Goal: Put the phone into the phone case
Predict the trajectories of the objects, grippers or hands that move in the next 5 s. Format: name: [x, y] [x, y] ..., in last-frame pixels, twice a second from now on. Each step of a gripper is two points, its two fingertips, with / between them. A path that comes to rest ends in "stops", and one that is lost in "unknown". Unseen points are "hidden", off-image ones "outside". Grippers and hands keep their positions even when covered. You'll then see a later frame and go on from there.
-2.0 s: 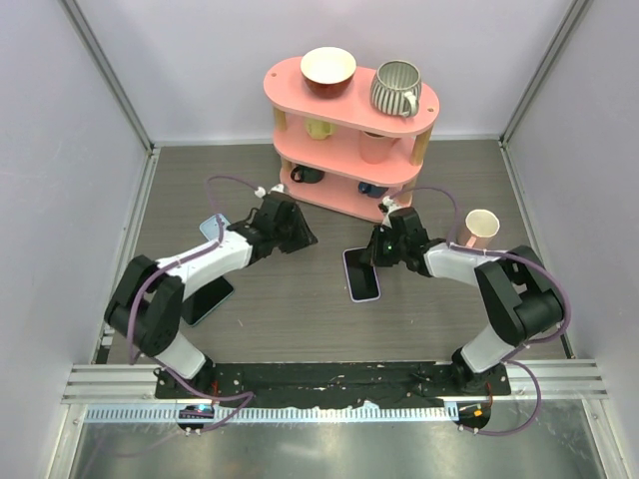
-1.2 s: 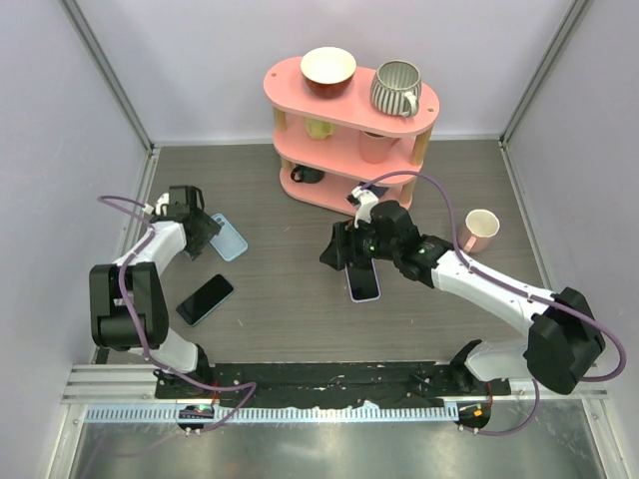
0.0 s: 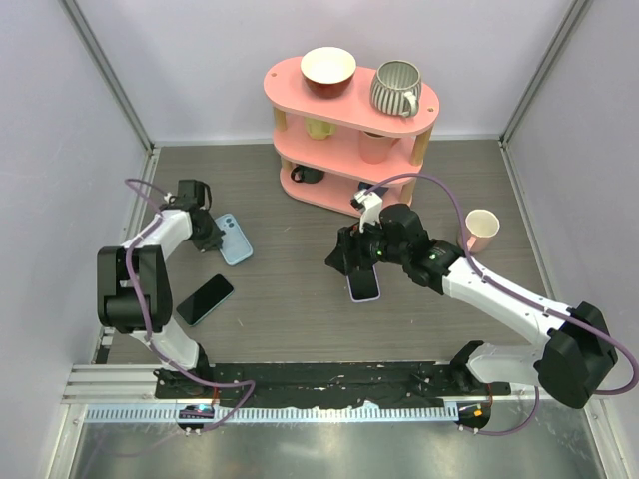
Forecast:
light blue phone case: [233, 238] [259, 259] [282, 267] [297, 271] stops
black phone: [205, 299] [205, 299] [205, 299] [205, 299] [205, 299] [205, 299] [205, 299] [205, 289] [206, 279] [208, 278] [210, 274]
robot's left gripper: [220, 247]/[220, 247] [248, 267]/[248, 267] [281, 273]/[281, 273] [252, 269]/[278, 248] [206, 301]/[200, 267] [200, 324]/[190, 292] [192, 323]/[178, 293] [188, 312]/[175, 283] [184, 293]/[185, 261] [187, 295]/[190, 265] [185, 290]/[192, 268]

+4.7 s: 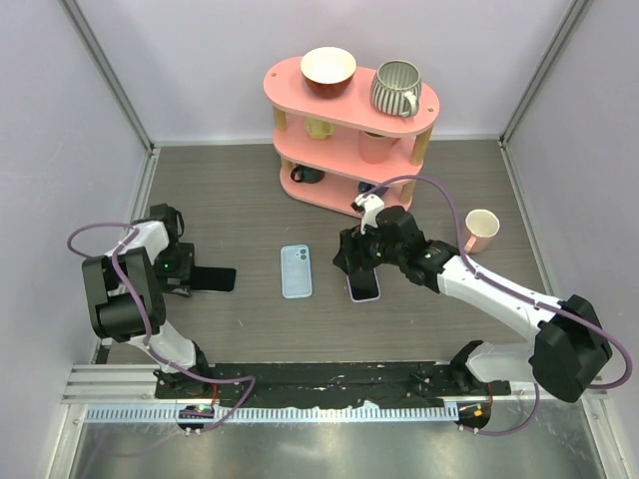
black phone: [208, 278] [211, 272] [218, 266] [230, 258] [246, 251] [257, 254] [260, 254] [265, 257] [283, 262] [293, 264] [295, 266]
robot's left gripper: [187, 295]/[191, 268] [185, 284]/[195, 262] [195, 262]/[212, 243] [210, 245]/[228, 230] [232, 240]/[252, 229] [241, 239]/[261, 229] [245, 240]/[264, 231] [247, 238]/[266, 228] [245, 209]/[268, 196] [250, 232]/[269, 218] [276, 253]/[283, 247]
robot's right gripper: [335, 261]/[356, 250] [333, 261]/[354, 252] [326, 262]/[346, 261] [316, 262]/[333, 261] [311, 267]/[326, 265] [285, 254]/[298, 251] [265, 259]/[277, 255] [269, 258]/[270, 258] [293, 271]/[294, 271] [306, 269]/[307, 269] [302, 270]/[304, 270]

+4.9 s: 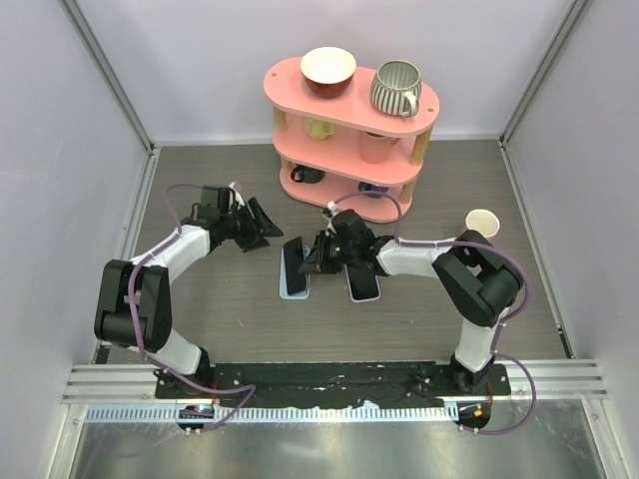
light blue phone case: [295, 271] [297, 272] [299, 272] [297, 271] [295, 270] [294, 270] [294, 272] [301, 274] [310, 276] stops
black phone: [295, 265] [296, 267] [298, 268] [296, 268] [293, 267] [292, 267] [294, 271] [301, 274] [310, 276] stops
robot's left gripper: [269, 243]/[281, 233] [272, 258]/[272, 258] [282, 274]/[282, 274] [280, 271]/[280, 271] [275, 265]/[275, 265] [275, 263]/[275, 263] [276, 260]/[276, 260] [278, 253]/[278, 253] [276, 245]/[276, 245] [278, 246]/[278, 246] [280, 259]/[280, 259]
robot's right gripper: [302, 271]/[303, 271] [305, 269]/[306, 270] [305, 274]/[306, 275] [303, 272]/[304, 273] [301, 272]/[302, 272] [299, 272]/[301, 272] [300, 277]/[305, 277] [301, 279]/[313, 279] [314, 279]/[327, 278] [323, 278]/[331, 277] [319, 281]/[323, 280]

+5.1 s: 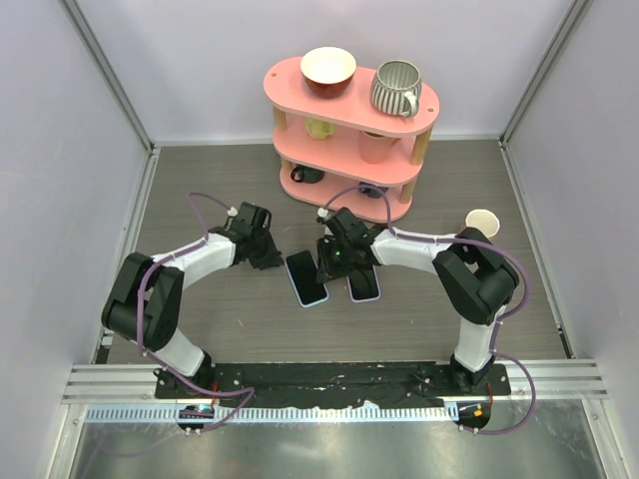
robot's left gripper: [279, 263]/[282, 261] [276, 277]/[288, 270] [283, 274]/[292, 270] [289, 271]/[292, 270] [292, 272]/[293, 270] [293, 271]/[295, 270] [297, 271]/[298, 270] [298, 276]/[301, 273] [276, 231]/[297, 219] [289, 250]/[298, 247] [301, 250]/[301, 249]
robot's right gripper: [318, 282]/[323, 281] [311, 285]/[317, 285] [312, 287]/[321, 286] [309, 278]/[321, 277] [307, 276]/[321, 276] [310, 270]/[321, 275] [307, 271]/[315, 275] [311, 275]/[314, 276] [312, 267]/[313, 268] [319, 270]/[318, 269] [317, 271]/[316, 271]

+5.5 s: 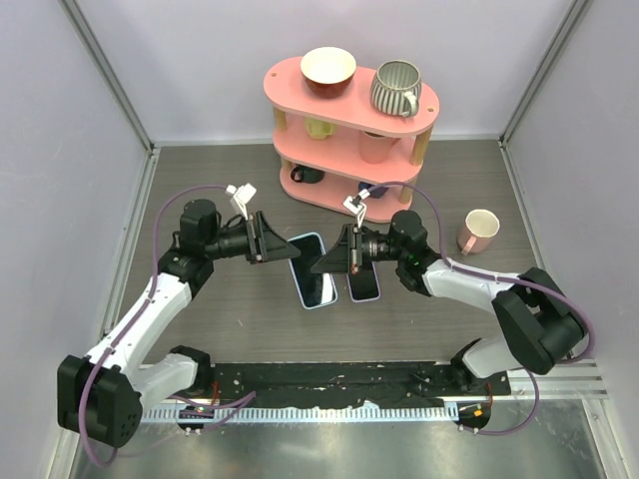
light blue phone case: [313, 270] [309, 254] [307, 251] [306, 257] [306, 263] [306, 265] [306, 267] stops
black phone: [313, 270] [309, 254] [307, 251] [306, 257] [306, 263] [306, 265] [306, 267] stops
robot's left gripper: [294, 253]/[300, 251] [296, 262]/[301, 260] [305, 265]/[307, 264] [305, 271]/[306, 270] [304, 276]/[304, 276] [304, 278]/[304, 278] stops
robot's right gripper: [312, 268]/[313, 267] [310, 249]/[310, 249] [307, 249]/[307, 249] [307, 251]/[308, 251] [311, 237]/[310, 237] [311, 237]/[311, 237] [310, 236]/[312, 235] [311, 238]/[312, 238] [308, 235]/[311, 235] [310, 241]/[313, 240] [323, 229]/[344, 230]

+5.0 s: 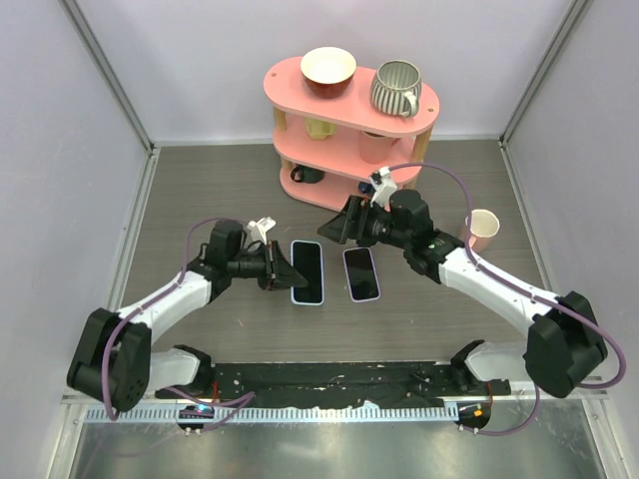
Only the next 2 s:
light blue phone case: [307, 272] [298, 268] [289, 279] stops
black phone: [307, 272] [298, 267] [289, 279] stops
robot's left gripper: [304, 283]/[306, 281] [295, 278]/[297, 277] [274, 291]/[289, 284] [256, 243]/[281, 237] [254, 254]/[276, 257]
robot's right gripper: [320, 230]/[340, 231] [334, 232]/[358, 233] [350, 235]/[379, 236] [381, 233]/[416, 237] [387, 232]/[422, 235]

